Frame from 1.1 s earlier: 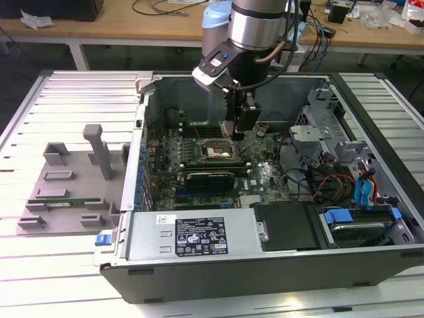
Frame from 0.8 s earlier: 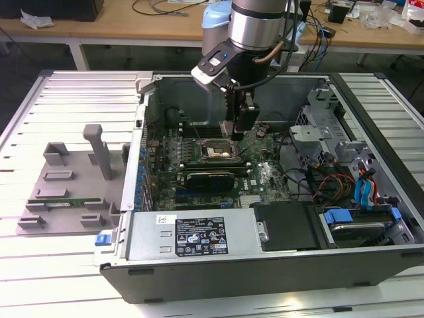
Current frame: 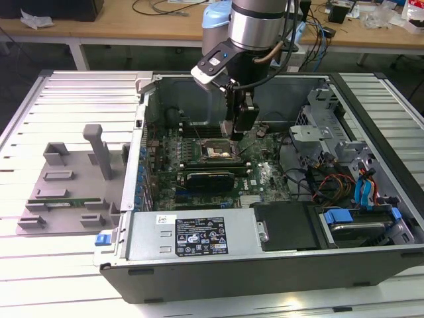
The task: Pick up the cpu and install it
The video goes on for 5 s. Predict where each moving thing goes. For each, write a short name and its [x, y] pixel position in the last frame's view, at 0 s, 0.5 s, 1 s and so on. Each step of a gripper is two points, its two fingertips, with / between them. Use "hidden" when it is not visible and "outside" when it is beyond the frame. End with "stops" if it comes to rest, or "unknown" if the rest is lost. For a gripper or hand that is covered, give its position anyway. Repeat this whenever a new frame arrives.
square silver CPU: [233, 130] [232, 130] [231, 131] [230, 132] [229, 132] [227, 135] [224, 138] [222, 140] [220, 143] stops
gripper: [235, 142]/[231, 127] [235, 142]/[231, 128] [234, 143]/[230, 129] [234, 144]/[230, 130] [232, 144]/[228, 130] [229, 144]/[225, 130] [225, 147]/[222, 133] [224, 150]/[220, 136] [222, 152]/[219, 139] [221, 155]/[218, 142] [219, 158]/[216, 145]

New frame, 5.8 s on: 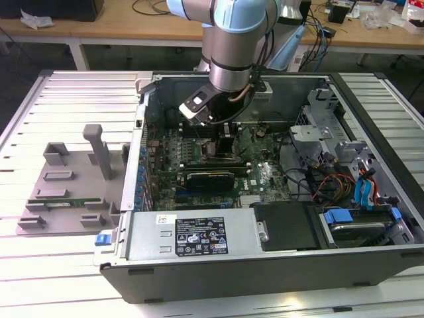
gripper: [219, 158]/[217, 145] [219, 159]/[216, 144] [220, 156]/[217, 141] [219, 152]/[217, 146] [221, 151]/[221, 151] [222, 146]/[222, 145] [224, 136]/[224, 136] [225, 126]/[225, 126] [225, 125]/[225, 125] [226, 125]/[226, 125] [238, 128]/[238, 127]

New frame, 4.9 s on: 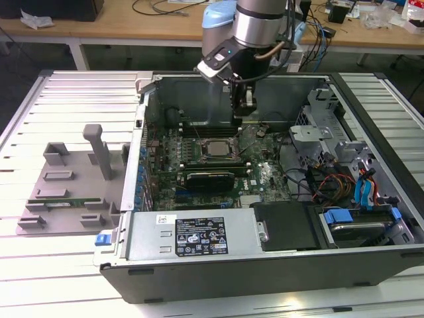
metal CPU socket load plate: [244, 139] [244, 139] [244, 139] [242, 138] [238, 137] [233, 137] [228, 139] [224, 141] [220, 144] [219, 147] [218, 148]
gripper: [235, 127]/[235, 127] [247, 129]/[247, 129] [262, 130]/[262, 130] [258, 134]/[258, 134] [250, 135]/[250, 134] [243, 135]/[243, 135] [238, 135]/[238, 135] [232, 137]/[232, 137] [216, 143]/[216, 143] [211, 147]/[211, 147] [212, 148]/[212, 148]

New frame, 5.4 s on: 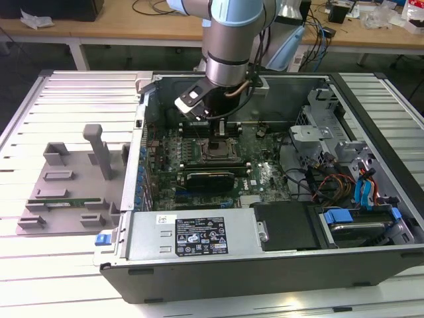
gripper: [214, 149]/[214, 149] [217, 146]/[217, 146] [218, 137]/[218, 137] [219, 130]/[219, 130] [220, 131]/[220, 130] [221, 131]/[220, 131] stops

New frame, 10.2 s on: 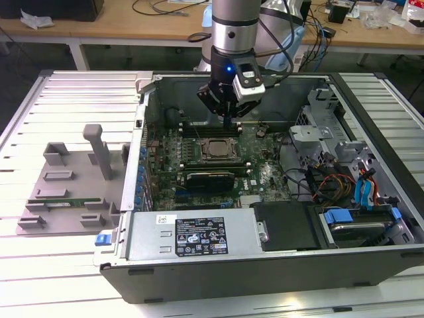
gripper: [227, 131]/[227, 131] [227, 129]/[227, 129] [227, 129]/[227, 129] [227, 129]/[227, 129] [227, 129]/[227, 129] [225, 129]/[225, 129] [218, 129]/[218, 129] [214, 129]/[214, 129] [210, 130]/[210, 130] [207, 130]/[206, 130] [202, 129]/[202, 129]

